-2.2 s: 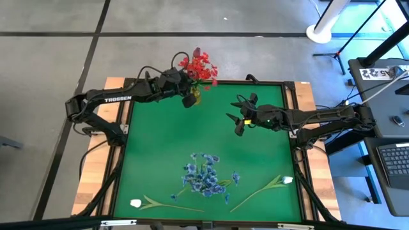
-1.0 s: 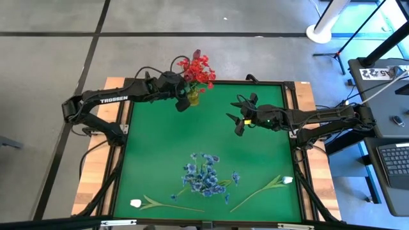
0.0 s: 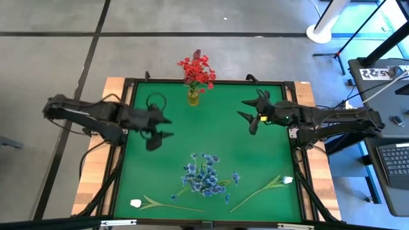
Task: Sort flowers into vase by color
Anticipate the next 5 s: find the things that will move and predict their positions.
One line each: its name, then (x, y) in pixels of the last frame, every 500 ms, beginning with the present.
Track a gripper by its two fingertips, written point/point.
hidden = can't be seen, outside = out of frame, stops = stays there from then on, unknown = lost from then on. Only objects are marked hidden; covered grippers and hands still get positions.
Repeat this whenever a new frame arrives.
white tulip: (267, 188) (267, 188) (267, 188) (267, 188) (267, 187) (266, 179) (262, 161) (252, 144) (239, 130) (225, 115) (224, 114)
robot's left gripper: (172, 124)/(173, 134) (171, 151)/(172, 160) (168, 169)/(168, 178) (170, 170)/(170, 180) (171, 170)/(171, 180) (171, 170)/(171, 179) (172, 155)/(173, 166) (183, 125)/(184, 136) (202, 108)/(203, 117) (220, 107)/(220, 116) (222, 105)/(224, 114)
robot's right gripper: (238, 112)/(242, 102) (241, 115)/(244, 106) (252, 147)/(252, 138) (261, 183)/(258, 172) (269, 195)/(266, 185) (275, 180)/(274, 176) (270, 154)/(270, 154) (252, 125)/(252, 124) (237, 110)/(237, 110) (233, 110)/(233, 109) (232, 110)/(232, 109)

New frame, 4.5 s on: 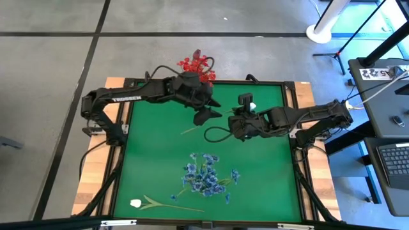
white tulip: (225, 115) (224, 114) (222, 113) (220, 109) (218, 103) (214, 98) (202, 101) (209, 108) (215, 115) (219, 119) (225, 119)
robot's left gripper: (220, 107)/(220, 116) (222, 105)/(224, 114) (222, 106)/(224, 113) (222, 110)/(222, 110) (220, 111)/(221, 112) (205, 100)/(205, 100) (191, 108)/(191, 108) (196, 122)/(196, 122) (208, 125)/(208, 125) (209, 125)/(209, 125) (207, 126)/(206, 130)
robot's right gripper: (233, 110)/(233, 109) (232, 110)/(232, 109) (231, 110)/(231, 109) (230, 109)/(230, 108) (231, 113)/(233, 103) (246, 114)/(252, 100) (230, 130)/(234, 118) (223, 122)/(223, 110) (217, 126)/(216, 115) (216, 122)/(216, 118) (219, 121)/(219, 120)

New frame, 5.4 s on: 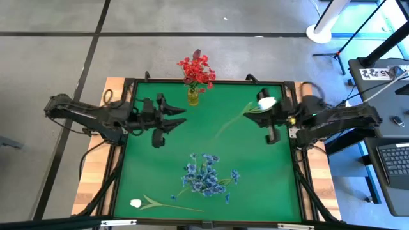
white tulip: (250, 112) (272, 129) (258, 149) (249, 174) (247, 205) (225, 196) (217, 193) (208, 190) (206, 192) (207, 196) (207, 199)
robot's left gripper: (186, 111)/(186, 119) (174, 109)/(175, 117) (171, 102)/(174, 109) (169, 100)/(172, 106) (169, 103)/(173, 108) (169, 104)/(173, 110) (169, 105)/(172, 111) (169, 105)/(172, 111) (169, 105)/(172, 111) (169, 105)/(173, 111) (172, 111)/(175, 118)
robot's right gripper: (243, 113)/(243, 113) (268, 131)/(268, 131) (261, 161)/(261, 161) (242, 176)/(242, 176) (239, 208)/(239, 208) (217, 195)/(217, 195) (213, 193)/(213, 193) (206, 192)/(206, 192) (205, 197)/(205, 194) (211, 205)/(207, 185) (221, 195)/(216, 172)

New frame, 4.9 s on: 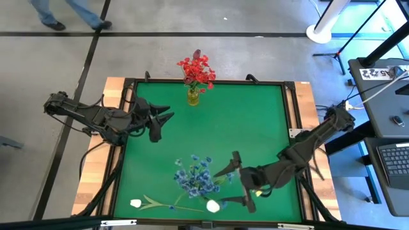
white tulip: (160, 204) (160, 204) (160, 204) (160, 204) (159, 203) (158, 198) (155, 188) (151, 169) (160, 142) (170, 137) (179, 131)
robot's left gripper: (170, 108)/(174, 113) (166, 137)/(165, 145) (161, 173)/(161, 181) (166, 202)/(166, 209) (159, 198)/(159, 206) (155, 190)/(155, 196) (147, 188)/(147, 189) (141, 173)/(141, 173) (154, 145)/(154, 145) (176, 134)/(176, 134) (188, 129)/(188, 129)
robot's right gripper: (219, 200)/(214, 177) (228, 168)/(229, 146) (231, 144)/(233, 129) (238, 137)/(239, 125) (238, 138)/(239, 126) (238, 138)/(239, 126) (238, 138)/(239, 126) (238, 138)/(239, 126) (239, 134)/(241, 120) (220, 123)/(223, 109) (207, 122)/(208, 109)

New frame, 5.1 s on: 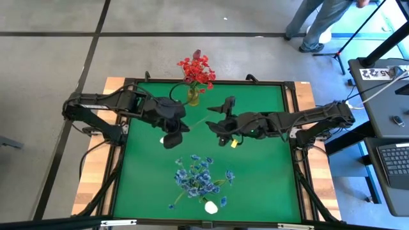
robot's right gripper: (206, 122)/(208, 109) (207, 118)/(208, 112) (207, 118)/(207, 116) (207, 123)/(207, 115) (207, 124)/(207, 116) (206, 124)/(207, 116) (208, 123)/(208, 118) (207, 124)/(207, 123) stops

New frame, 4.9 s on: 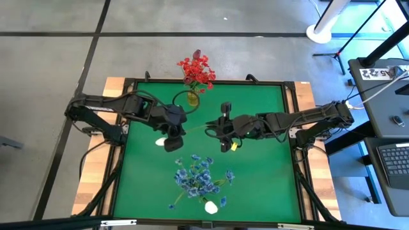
white tulip: (180, 134) (177, 128) (177, 117) (174, 112) (173, 109) (179, 111) (179, 108) (179, 106) (171, 107) (152, 120) (146, 153)
robot's left gripper: (184, 134)/(184, 134) (184, 129)/(184, 132) (180, 111)/(182, 120) (158, 124)/(161, 133) (175, 132)/(177, 141) (192, 110)/(192, 118) (198, 109)/(198, 117) (197, 109)/(197, 110) (189, 109)/(189, 109) (170, 127)/(170, 127) (160, 165)/(160, 165)
robot's right gripper: (207, 125)/(207, 123) (207, 123)/(207, 123) (209, 118)/(209, 118) (206, 115)/(206, 115) (204, 115)/(204, 115) (208, 117)/(208, 117) (207, 118)/(207, 118) (207, 118)/(207, 118) (220, 121)/(217, 112) (236, 115)/(234, 103) (235, 116)/(234, 104)

